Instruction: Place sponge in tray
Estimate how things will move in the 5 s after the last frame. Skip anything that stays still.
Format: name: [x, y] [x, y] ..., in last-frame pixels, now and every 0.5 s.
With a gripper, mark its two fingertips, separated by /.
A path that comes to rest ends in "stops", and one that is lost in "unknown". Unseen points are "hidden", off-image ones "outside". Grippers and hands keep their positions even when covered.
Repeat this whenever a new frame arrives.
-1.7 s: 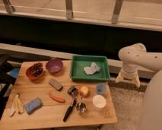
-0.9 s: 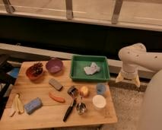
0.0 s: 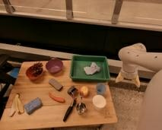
robot's right gripper: [119, 82]/[140, 86] [119, 82]/[139, 86] [109, 79]/[129, 82] [88, 79]/[108, 78] [75, 81]/[96, 79] [72, 79]/[92, 77] [56, 78]/[75, 72] [42, 84]/[60, 75] [38, 89]/[55, 79] [37, 92]/[54, 80] [34, 94]/[50, 83]

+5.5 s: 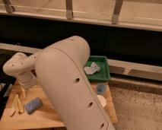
blue sponge: [33, 106] [33, 106] [33, 106] [33, 106] [33, 106] [33, 106] [33, 106] [33, 105] [31, 103] [32, 97] [33, 90]
robot's right gripper: [29, 97]/[46, 86] [27, 97]/[45, 86] [23, 99]/[39, 88] [24, 102]/[41, 90] [28, 103]/[44, 92] [29, 105]/[45, 94] [33, 105]/[43, 98] [37, 102]/[39, 100] [36, 97]/[37, 96] [36, 91]/[37, 91] [40, 84]/[41, 83]

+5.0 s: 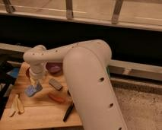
blue sponge: [33, 90] [38, 78] [42, 74] [45, 71] [52, 62] [64, 57] [74, 57] [78, 58] [82, 62] [85, 67] [83, 70]
robot's right gripper: [40, 84]/[41, 83] [45, 74]/[46, 74] [51, 68]/[52, 67] [51, 68]/[52, 67] [59, 59]/[60, 59] [71, 54]/[72, 53] [84, 57]/[85, 57] [84, 57]/[85, 57] [89, 62]/[90, 62] [93, 65]/[94, 66] [87, 69]/[94, 71]

